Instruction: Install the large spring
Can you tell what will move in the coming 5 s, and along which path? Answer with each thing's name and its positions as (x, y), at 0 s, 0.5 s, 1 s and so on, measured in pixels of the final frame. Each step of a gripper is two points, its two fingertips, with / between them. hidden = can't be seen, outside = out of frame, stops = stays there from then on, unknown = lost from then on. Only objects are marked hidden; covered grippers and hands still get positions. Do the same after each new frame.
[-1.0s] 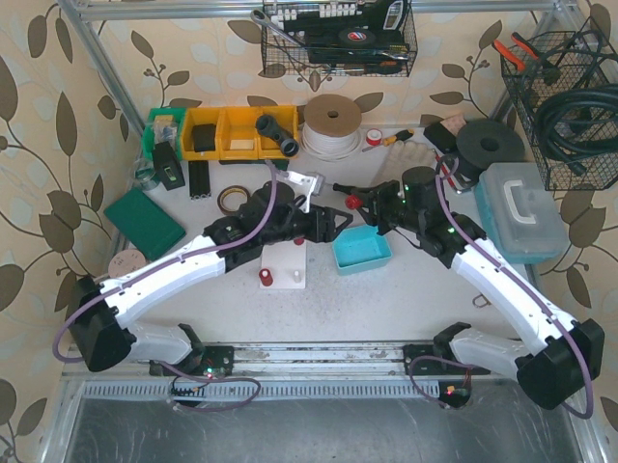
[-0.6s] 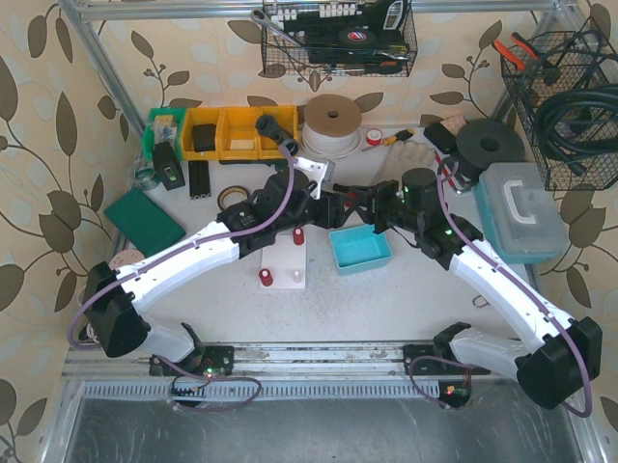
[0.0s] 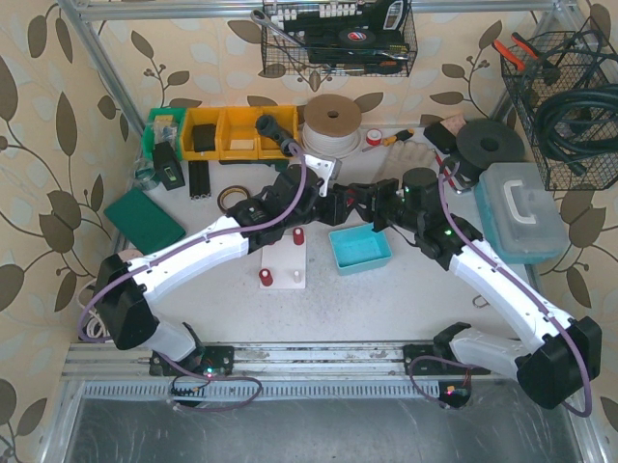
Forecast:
large red spring: (351, 201) (351, 198) (324, 199) (303, 229) (296, 255) (295, 270) (294, 273) (295, 273) (299, 271) stops
robot's left gripper: (340, 195)/(357, 200) (346, 196)/(355, 199) (323, 202)/(332, 204) (292, 229)/(303, 232) (286, 254)/(296, 257) (291, 269)/(301, 272) (288, 271)/(298, 274) (289, 272)/(299, 276) (295, 270)/(304, 273) (289, 262)/(312, 269) (273, 231)/(302, 238)
robot's right gripper: (351, 187)/(351, 198) (351, 187)/(350, 198) (358, 184)/(367, 214) (338, 213)/(363, 225) (342, 227)/(370, 235) (349, 228)/(376, 235) (350, 227)/(377, 234) (349, 226)/(376, 233) (349, 226)/(376, 233) (349, 227)/(376, 234) (353, 227)/(381, 234)

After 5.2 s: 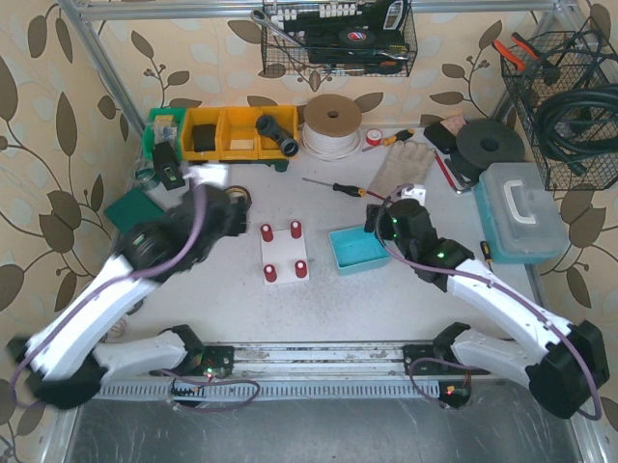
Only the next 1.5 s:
robot's left gripper: (210, 198)/(246, 201) (157, 226)/(189, 221) (174, 226)/(203, 224) (179, 223)/(208, 221)
robot's right gripper: (370, 207)/(405, 212) (422, 203)/(463, 209) (413, 216)/(450, 214) (414, 209)/(450, 207)

